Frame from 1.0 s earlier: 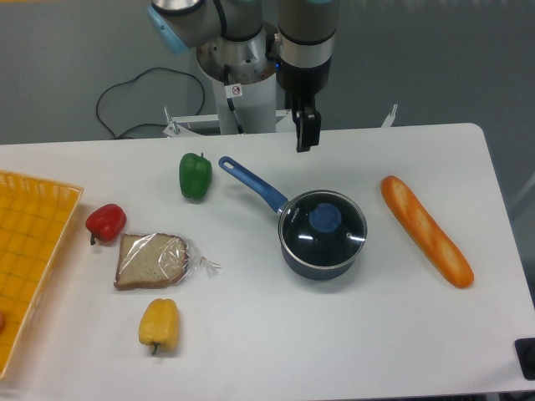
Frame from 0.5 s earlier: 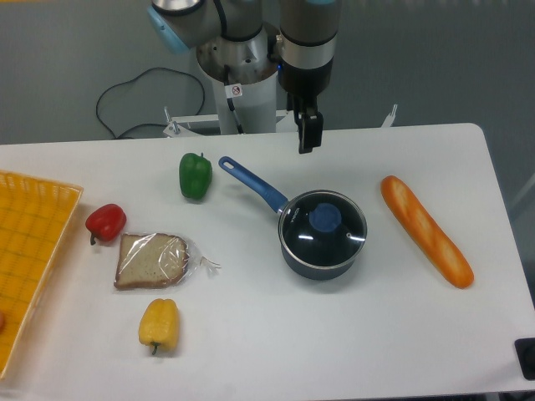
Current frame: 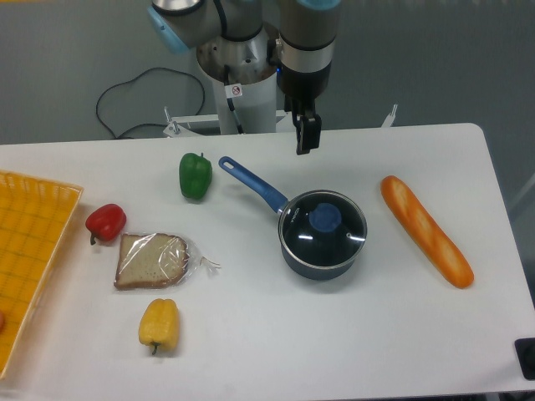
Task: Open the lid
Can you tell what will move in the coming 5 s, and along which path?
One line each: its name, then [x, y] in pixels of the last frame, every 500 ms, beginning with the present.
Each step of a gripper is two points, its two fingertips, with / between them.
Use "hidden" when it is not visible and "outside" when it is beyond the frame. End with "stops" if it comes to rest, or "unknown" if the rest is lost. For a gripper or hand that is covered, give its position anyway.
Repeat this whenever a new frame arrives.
gripper: [303, 152]/[291, 113] [297, 155]/[279, 116] [289, 168]/[271, 131] [295, 194]/[277, 155] [313, 219]/[295, 180] [348, 216]/[319, 182] [363, 224]/[326, 196] [367, 239]/[329, 213] [366, 240]/[327, 213] [352, 238]/[316, 211] [348, 238]/[313, 211]

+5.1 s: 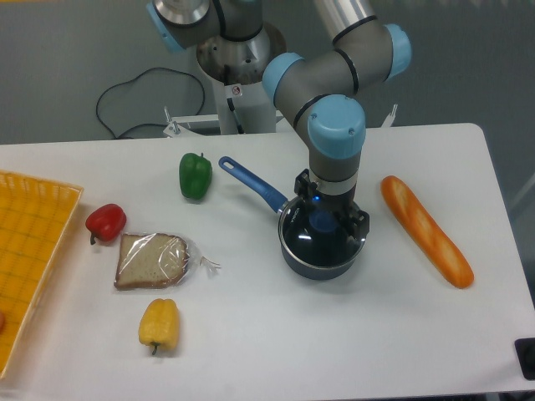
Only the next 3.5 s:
glass lid with blue knob: [323, 228] [323, 228] [323, 228] [323, 229] [326, 230] [331, 230] [341, 228] [354, 225]
gripper: [348, 238]/[313, 211] [345, 236]/[310, 208] [344, 235]/[310, 208] [339, 233]/[313, 213] [338, 232]/[317, 215] [343, 231]/[322, 214] [350, 230]/[331, 210] [367, 225]/[349, 203]

